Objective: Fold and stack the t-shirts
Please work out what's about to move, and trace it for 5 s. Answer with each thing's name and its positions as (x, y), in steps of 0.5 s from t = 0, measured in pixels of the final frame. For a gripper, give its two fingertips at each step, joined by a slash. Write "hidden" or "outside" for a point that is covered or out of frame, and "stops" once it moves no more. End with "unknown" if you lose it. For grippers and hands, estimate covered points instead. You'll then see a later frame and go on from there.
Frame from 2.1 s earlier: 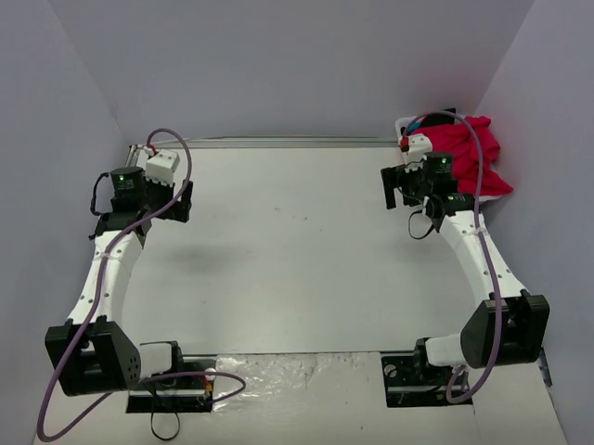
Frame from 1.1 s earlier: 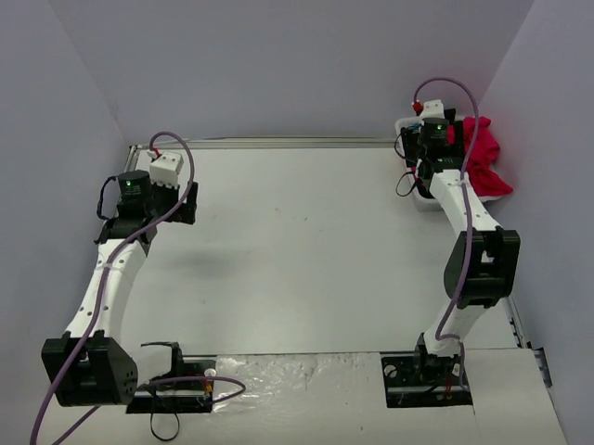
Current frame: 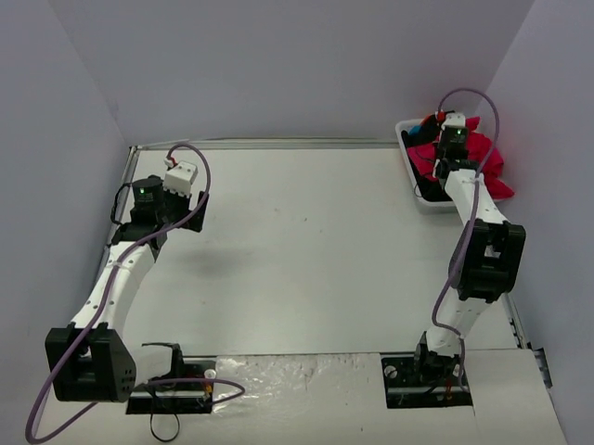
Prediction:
red t-shirt: (460, 160) (414, 152) (321, 194) (269, 226) (269, 226) (269, 226) (269, 226) (266, 226) (257, 224) (252, 229) (248, 233)
robot's left gripper: (171, 202)/(201, 212) (173, 204)/(203, 214) (168, 207)/(199, 217) (170, 210)/(199, 221) (195, 206)/(222, 214) (206, 201)/(228, 202) (226, 207)/(226, 207) (208, 169)/(208, 169) (182, 148)/(182, 148) (171, 178)/(171, 178) (168, 196)/(168, 196)
robot's right gripper: (450, 167)/(451, 167) (435, 123)/(436, 123) (324, 178)/(348, 155) (335, 237)/(353, 217) (349, 245)/(367, 228) (350, 249)/(367, 233) (351, 250)/(368, 236) (353, 251)/(371, 237) (354, 249)/(372, 235) (343, 223)/(360, 208) (323, 233)/(335, 223)

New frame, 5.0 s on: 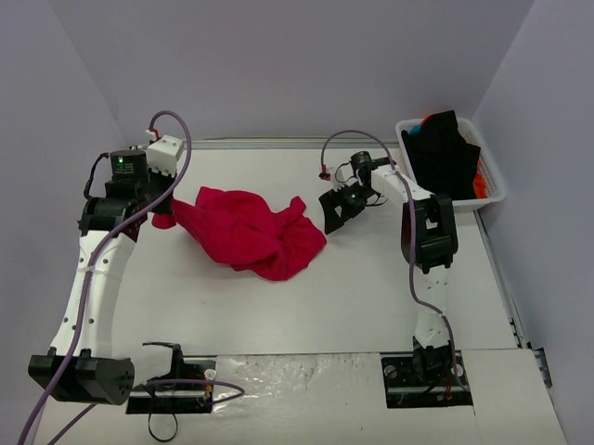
red t-shirt: (248, 233) (247, 233) (253, 215) (260, 209) (265, 212) (265, 225) (260, 221) (262, 228) stops
robot's left gripper: (169, 196)/(169, 196) (171, 204)/(171, 204) (150, 192)/(150, 192) (127, 171)/(127, 171) (131, 190)/(131, 190) (130, 200)/(130, 200) (134, 171)/(134, 171) (170, 187)/(170, 187) (174, 189)/(174, 189) (172, 190)/(172, 190) (174, 195)/(174, 195)
robot's right gripper: (326, 232)/(339, 222) (308, 244)/(314, 237) (338, 222)/(338, 222) (381, 166)/(381, 166) (382, 186)/(382, 186) (389, 202)/(389, 202) (389, 175)/(389, 175) (373, 187)/(391, 180) (314, 253)/(323, 237) (312, 262)/(321, 247) (303, 268)/(306, 263)

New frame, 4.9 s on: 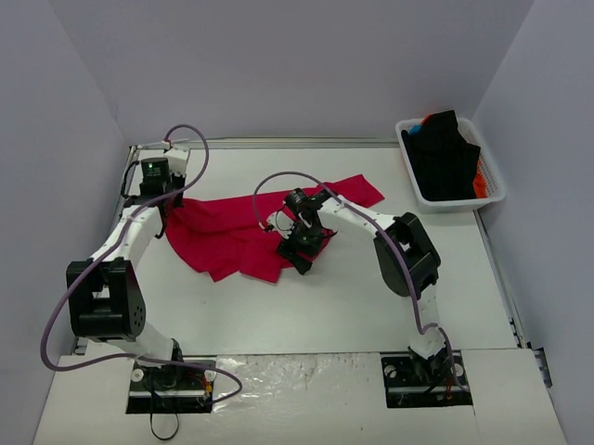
red t-shirt: (263, 229) (264, 232) (254, 221) (251, 226) (256, 241) (267, 229) (279, 192) (299, 216) (275, 252) (292, 252) (292, 254)
robot's left gripper: (173, 194)/(173, 194) (169, 197)/(169, 197) (150, 183)/(150, 183) (149, 189)/(149, 189) (131, 221)/(131, 221) (146, 163)/(146, 163) (154, 145)/(154, 145) (147, 220)/(147, 220) (138, 191)/(138, 191) (177, 161)/(192, 167) (175, 172)/(197, 182)
robot's right gripper: (302, 273)/(309, 258) (310, 266)/(310, 266) (371, 210)/(371, 210) (383, 194)/(383, 194) (418, 201)/(418, 201) (402, 152)/(402, 152) (402, 128)/(402, 128) (420, 192)/(420, 192) (427, 154)/(427, 154) (386, 145)/(413, 137) (383, 199)/(407, 190)

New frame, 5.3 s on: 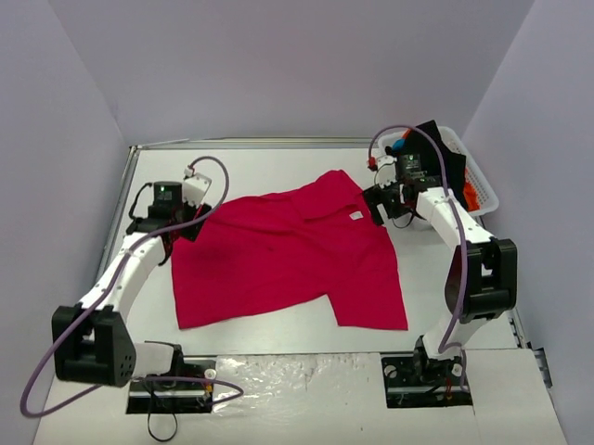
white laundry basket with clothes: (438, 176) (440, 176) (443, 174) (452, 169) stops
robot's left gripper: (166, 216)/(189, 226) (162, 227)/(185, 237) (161, 227)/(184, 237) (162, 234)/(185, 244) (173, 255)/(187, 271) (185, 291)/(189, 312) (204, 302)/(204, 322) (208, 310)/(210, 326) (210, 313)/(210, 318) (212, 307)/(212, 307) (212, 260)/(212, 260)
robot's right gripper: (375, 220)/(398, 209) (382, 197)/(396, 190) (366, 206)/(382, 197) (378, 189)/(396, 182) (384, 211)/(404, 202) (382, 234)/(402, 225) (380, 237)/(401, 228) (381, 238)/(401, 228) (382, 240)/(402, 230) (386, 240)/(407, 228) (391, 270)/(406, 256)

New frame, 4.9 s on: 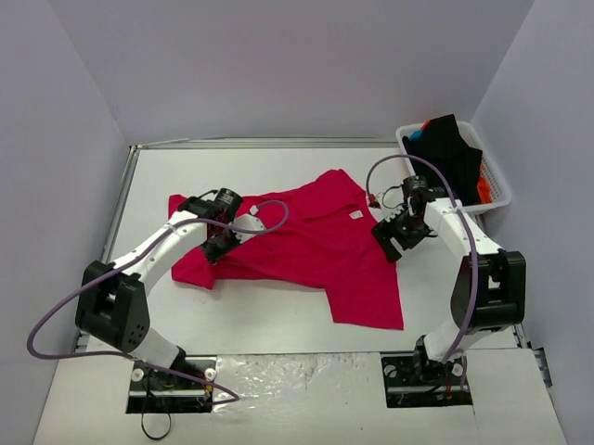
red t-shirt: (297, 246) (297, 247) (296, 247) (291, 233) (286, 198) (289, 178) (297, 210) (298, 220) (302, 169) (307, 189) (311, 221)
robot's left gripper: (212, 260)/(212, 260) (214, 261)/(214, 261) (214, 263)/(214, 263) (214, 258)/(214, 258) (207, 175)/(207, 175) (187, 152)/(187, 152) (146, 186)/(146, 186) (184, 167)/(184, 167) (178, 130)/(178, 130) (179, 254)/(192, 273) (189, 243)/(202, 263)
robot's right gripper: (390, 262)/(406, 248) (388, 285)/(401, 273) (386, 276)/(388, 274) (386, 255)/(386, 255) (393, 172)/(393, 172) (415, 137)/(415, 137) (439, 161)/(439, 161) (411, 141)/(411, 141) (423, 111)/(423, 111) (397, 232)/(421, 219) (390, 233)/(415, 220)

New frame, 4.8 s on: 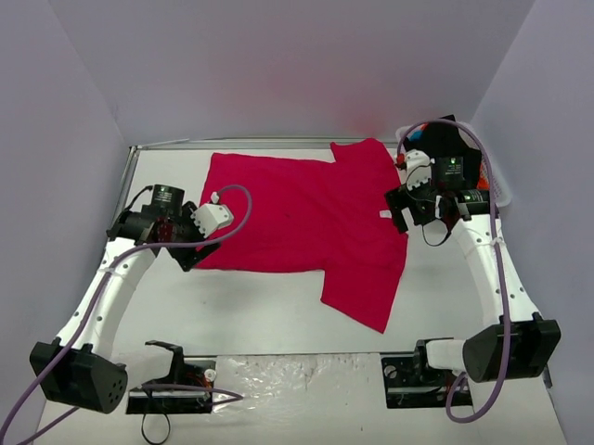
robot's left gripper: (183, 240)/(197, 260) (197, 252)/(207, 271) (194, 251)/(201, 270) (191, 257)/(195, 268) (190, 264)/(190, 264) (198, 234)/(198, 234) (197, 218)/(197, 218) (193, 221)/(193, 221) stops
robot's right gripper: (395, 222)/(423, 208) (382, 248)/(405, 235) (380, 253)/(402, 240) (380, 253)/(403, 240) (382, 253)/(405, 240) (377, 279)/(391, 256) (377, 300)/(380, 289) (368, 323)/(367, 308) (351, 337)/(349, 318) (355, 329)/(355, 316) (359, 320)/(359, 320)

